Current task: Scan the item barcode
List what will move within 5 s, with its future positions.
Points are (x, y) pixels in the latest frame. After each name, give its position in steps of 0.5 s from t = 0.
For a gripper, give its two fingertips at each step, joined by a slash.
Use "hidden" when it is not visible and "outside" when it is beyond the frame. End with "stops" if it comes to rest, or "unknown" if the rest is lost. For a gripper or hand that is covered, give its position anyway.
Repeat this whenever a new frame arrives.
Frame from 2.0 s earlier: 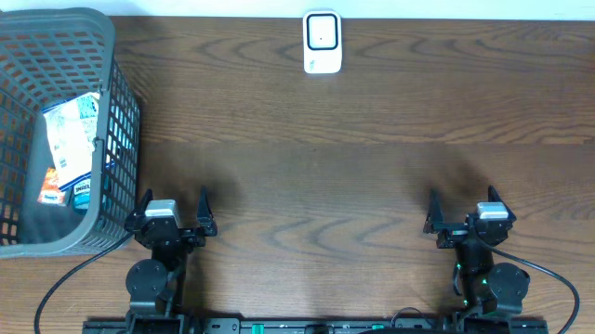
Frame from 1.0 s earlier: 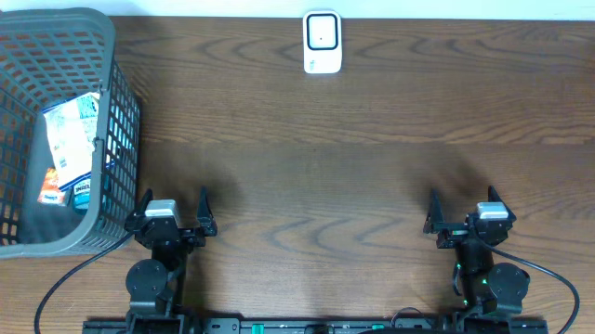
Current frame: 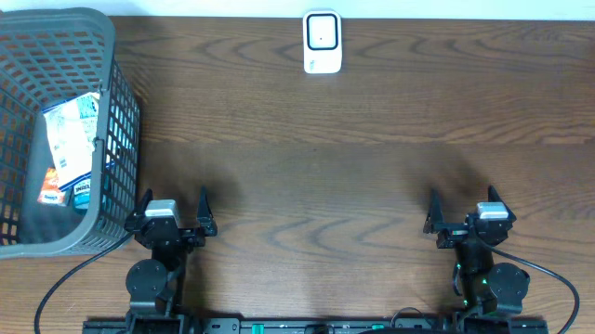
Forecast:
left gripper: (150, 189)/(204, 186) (161, 186)/(214, 186) (141, 168)/(214, 169) (123, 157)/(202, 156) (106, 150)/(188, 145) (79, 144)/(162, 132) (5, 153)/(72, 128) (0, 148)/(48, 122) (4, 136)/(51, 114) (7, 123)/(53, 105) (24, 123)/(65, 107)

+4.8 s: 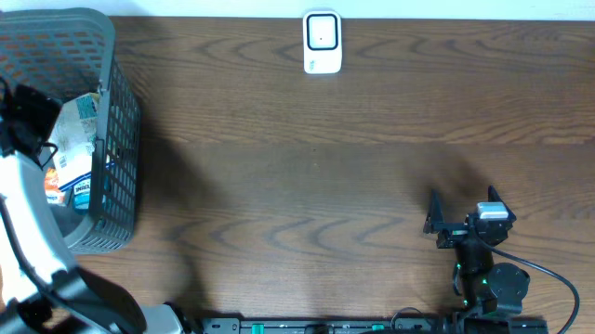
white snack bag with blue edges: (78, 141) (78, 141) (77, 135) (50, 108) (35, 87) (46, 81) (58, 75) (151, 91) (271, 121) (332, 153) (352, 168)
left gripper: (9, 116)/(54, 100) (46, 133)/(80, 117) (69, 141)/(85, 132) (46, 123)/(58, 116) (30, 106)/(43, 99) (40, 99)/(53, 90) (50, 91)/(64, 81) (138, 110)/(150, 102) (253, 131)/(262, 133) (319, 147)/(325, 154) (332, 134)/(353, 151)

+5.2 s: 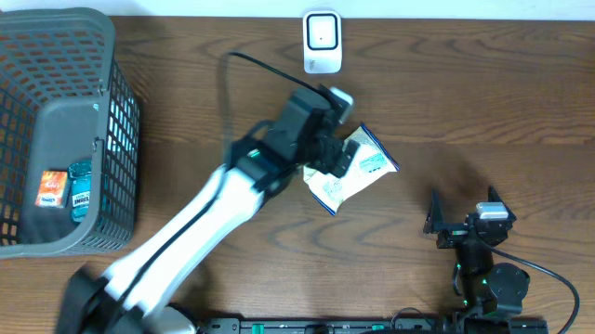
teal Listerine mouthwash bottle: (87, 187) (87, 187) (87, 187) (87, 187) (87, 187) (87, 188) (86, 189) (85, 189) (69, 173) (43, 148) (87, 132)
left gripper: (325, 121)/(357, 144) (98, 51)/(169, 48) (28, 117)/(79, 110) (32, 153)/(73, 142) (54, 182)/(89, 167) (64, 195)/(96, 180) (69, 195)/(98, 183) (69, 193)/(97, 182) (54, 178)/(85, 164) (25, 152)/(52, 132) (68, 135)/(90, 112)

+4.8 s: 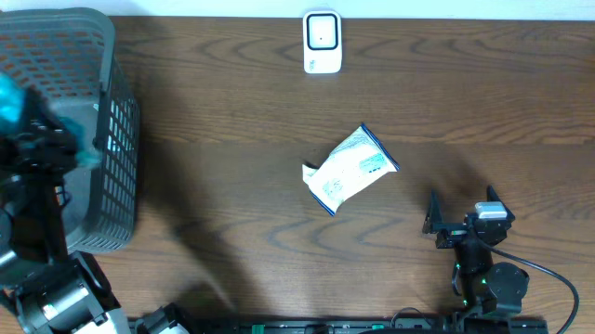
teal Listerine mouthwash bottle: (39, 122) (159, 147) (263, 168) (293, 177) stops
left gripper: (17, 132)/(39, 97) (146, 139)/(166, 135) (256, 148)/(277, 167) (275, 160)/(313, 167) (251, 119)/(301, 124) (86, 93)/(149, 67) (5, 121)/(54, 102) (25, 166)/(66, 150) (33, 187)/(72, 173) (33, 193)/(69, 183) (35, 185)/(59, 176)

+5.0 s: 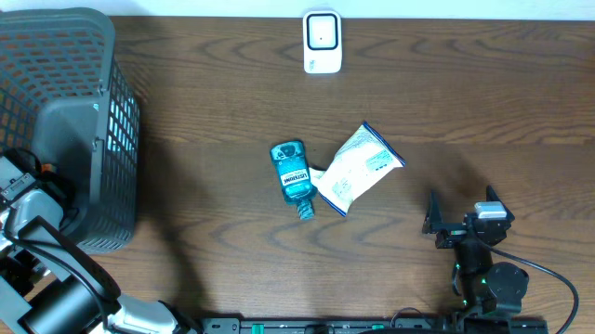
white snack bag with blue edges: (359, 168) (359, 168) (359, 168) (359, 168) (359, 168) (359, 168) (359, 168) (359, 168) (370, 169) (380, 171) (382, 172)
teal Listerine mouthwash bottle: (293, 177) (293, 177) (293, 177) (293, 177) (293, 177) (293, 177) (293, 177) (293, 177) (315, 177) (333, 179) (336, 181)
small orange tissue pack: (45, 180) hidden hidden hidden (37, 145) hidden (192, 115) (233, 155) (282, 177) (298, 177) (300, 179)
left gripper: (35, 185)/(59, 176) (31, 171)/(66, 166) (28, 175)/(61, 165) (33, 178)/(57, 170) (30, 163)/(51, 159) (10, 150)/(28, 147) (100, 131)/(113, 132) (216, 151)/(224, 163) (273, 169)/(279, 186) (288, 160)/(307, 188) (222, 119)/(268, 133)

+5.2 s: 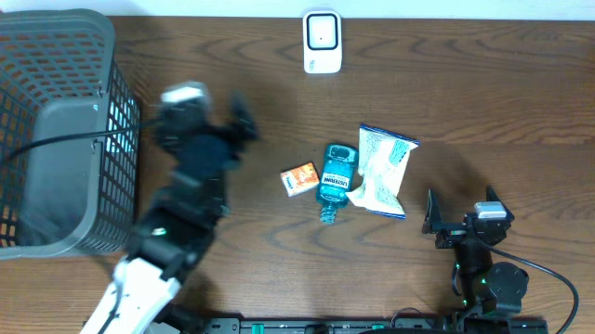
left gripper: (178, 95)/(238, 95) (11, 72)/(75, 66) (11, 78)/(52, 83) (38, 85)/(72, 94) (65, 101)/(88, 118) (87, 113)/(97, 139) (79, 116)/(90, 134) (30, 111)/(48, 115) (30, 91)/(59, 111) (78, 115)/(94, 135) (90, 109)/(99, 142)

